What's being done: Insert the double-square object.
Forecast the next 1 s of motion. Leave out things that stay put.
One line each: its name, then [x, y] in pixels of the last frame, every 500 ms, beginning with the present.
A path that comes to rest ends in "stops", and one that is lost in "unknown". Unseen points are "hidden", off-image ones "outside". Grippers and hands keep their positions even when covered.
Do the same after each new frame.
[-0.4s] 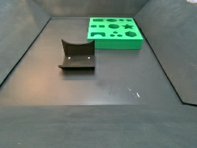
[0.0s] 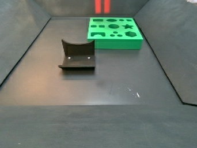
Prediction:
red double-square peg: [103, 2] [99, 9] [97, 12]

